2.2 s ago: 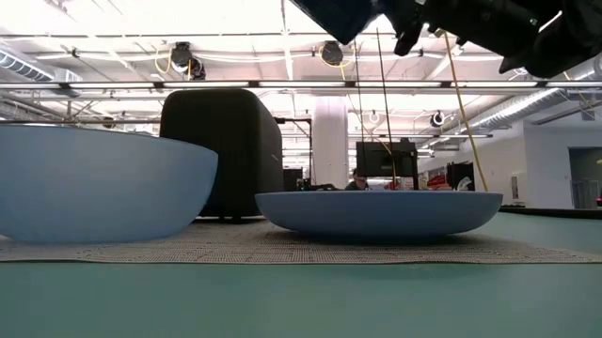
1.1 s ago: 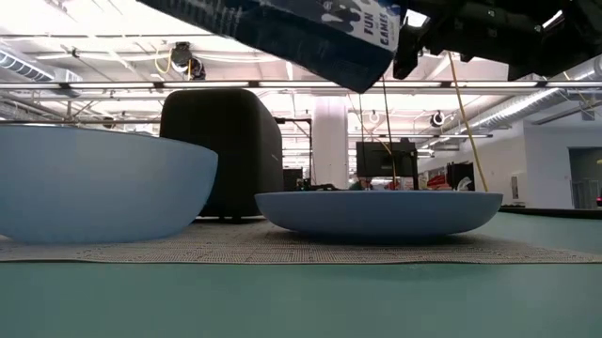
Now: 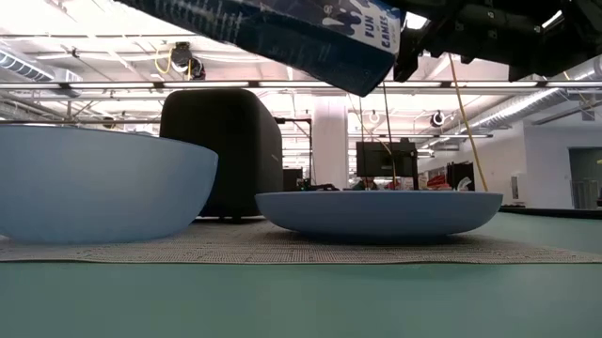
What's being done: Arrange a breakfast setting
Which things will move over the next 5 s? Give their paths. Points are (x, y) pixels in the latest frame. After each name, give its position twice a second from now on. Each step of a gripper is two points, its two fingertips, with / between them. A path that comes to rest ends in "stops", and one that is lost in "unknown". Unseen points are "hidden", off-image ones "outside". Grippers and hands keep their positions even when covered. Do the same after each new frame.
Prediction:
blue cereal box: (286, 21) (287, 21) (291, 23) (287, 26) (286, 31) (284, 35) (283, 39) (280, 43) stops
robot's left gripper: outside outside outside outside outside outside outside outside stops
robot's right gripper: outside/(360, 27) outside/(366, 10) outside/(368, 8) outside outside/(370, 2) outside/(369, 4) outside/(369, 5) outside/(368, 8) stops

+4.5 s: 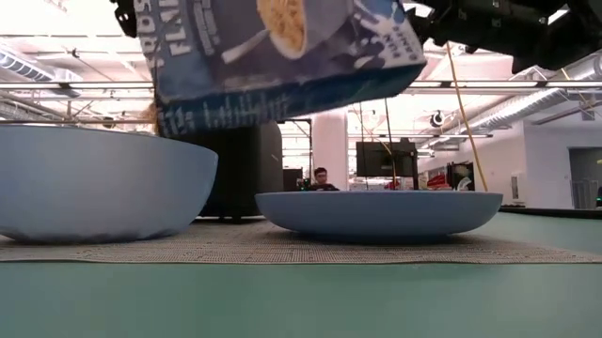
blue cereal box: (275, 49) (277, 46) (278, 45) (278, 45) (278, 44) (277, 45) (274, 46) (253, 59) (232, 76) (223, 83) (233, 64)
light blue bowl: (96, 182) (96, 182) (96, 182) (96, 182) (96, 182) (96, 182) (96, 182) (95, 180) (84, 177) (68, 175) (64, 180)
shallow blue plate: (379, 213) (379, 213) (379, 213) (379, 213) (379, 213) (379, 213) (379, 213) (379, 213) (381, 197) (387, 183) (402, 212)
robot's left gripper: (188, 5)/(188, 5) (189, 3)/(189, 3) outside outside outside (183, 2)/(183, 2) (182, 6)/(182, 6) (180, 8)/(180, 8) (181, 11)/(181, 11) outside outside

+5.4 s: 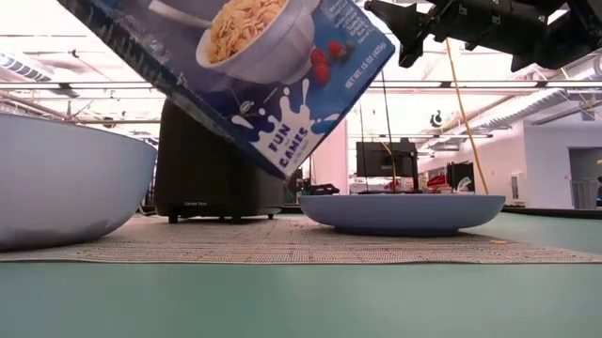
blue cereal box: (245, 52) (254, 45) (268, 28) (263, 24) (265, 31) (272, 51) (281, 76) (290, 99) (296, 114) (303, 130) (304, 139)
robot's left gripper: outside outside outside outside outside outside (264, 13)/(264, 13) (277, 42)/(277, 42) (277, 57)/(278, 55) (273, 64)/(279, 51) (268, 64)/(276, 48)
robot's right gripper: outside/(368, 8) outside/(368, 11) outside/(368, 7) outside/(367, 10) outside/(367, 10) (365, 16)/(363, 34) (353, 79)/(358, 91) (343, 115)/(349, 125) (327, 140)/(334, 149) (323, 138)/(329, 148) (322, 129)/(328, 140)

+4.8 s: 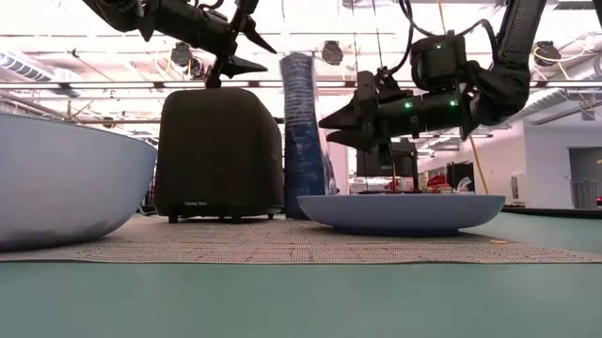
robot's left gripper: (268, 68)/(276, 51) (268, 63)/(277, 48) (246, 38)/(254, 23) (207, 62)/(216, 49) (212, 98)/(222, 88) (210, 109)/(221, 101) (211, 108)/(217, 104) (213, 85)/(218, 80) (208, 64)/(213, 59) outside outside
robot's right gripper: (322, 131)/(329, 142) (322, 130)/(329, 141) (325, 117)/(329, 130) (369, 75)/(367, 91) (386, 81)/(384, 98) stops

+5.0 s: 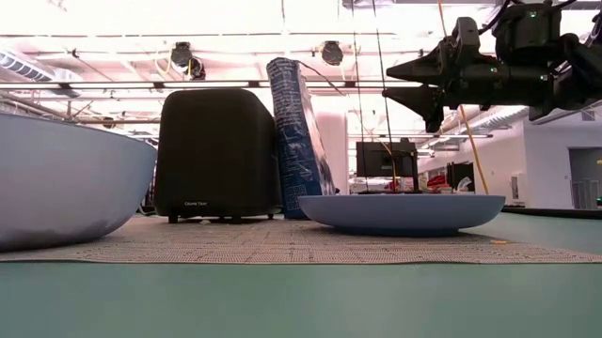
bagel half: hidden hidden hidden hidden hidden hidden hidden hidden (217, 39) (287, 7) (350, 35)
robot's left gripper: outside (211, 76)/(225, 69) (209, 92)/(224, 88) (205, 100)/(221, 98) (205, 102)/(217, 99) (208, 101)/(214, 100) (209, 98)/(212, 98) (198, 68)/(201, 66) (198, 25)/(201, 21) outside outside
robot's right gripper: (386, 79)/(384, 96) (386, 79)/(384, 96) (386, 79)/(384, 96) (386, 79)/(384, 96) (386, 79)/(384, 96) (386, 79)/(384, 96) (386, 79)/(384, 96) (386, 79)/(384, 96) (386, 79)/(384, 96) (386, 79)/(384, 95) (392, 65)/(386, 83)

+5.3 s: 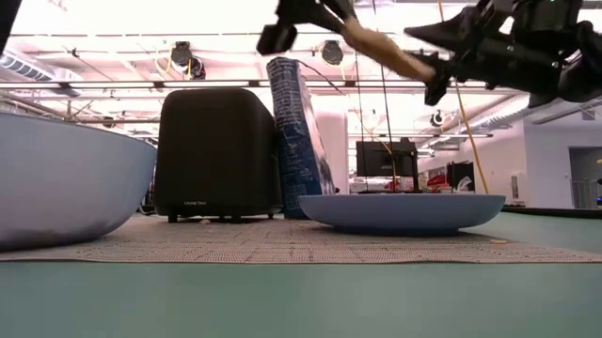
bagel half: (388, 52) (404, 147) (400, 166) hidden hidden hidden hidden hidden hidden hidden hidden
robot's left gripper: (351, 33)/(355, 27) (373, 114)/(378, 109) (371, 132)/(376, 129) (364, 136)/(380, 126) (362, 138)/(383, 125) (364, 129)/(385, 115) (351, 61)/(366, 40) (272, 9)/outside outside stops
robot's right gripper: (402, 39)/(394, 58) (415, 13)/(405, 33) (414, 17)/(403, 37) (414, 17)/(403, 37) (414, 17)/(403, 37) (412, 23)/(402, 43) (411, 28)/(400, 50) (419, 18)/(398, 61) outside outside outside

